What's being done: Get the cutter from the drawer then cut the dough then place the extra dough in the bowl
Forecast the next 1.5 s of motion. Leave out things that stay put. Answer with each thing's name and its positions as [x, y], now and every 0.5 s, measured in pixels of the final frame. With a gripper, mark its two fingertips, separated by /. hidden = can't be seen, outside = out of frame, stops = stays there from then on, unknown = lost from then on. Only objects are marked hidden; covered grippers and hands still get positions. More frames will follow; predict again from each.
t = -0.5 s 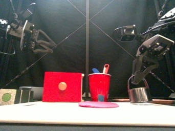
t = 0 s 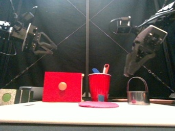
left gripper: [53, 53]/[57, 48] [62, 60]/[64, 58] [64, 75]/[66, 74] [68, 85]/[70, 84]
right gripper: [129, 77]/[125, 75] [99, 67]/[96, 65] [78, 78]/[75, 76] [63, 87]/[62, 85]

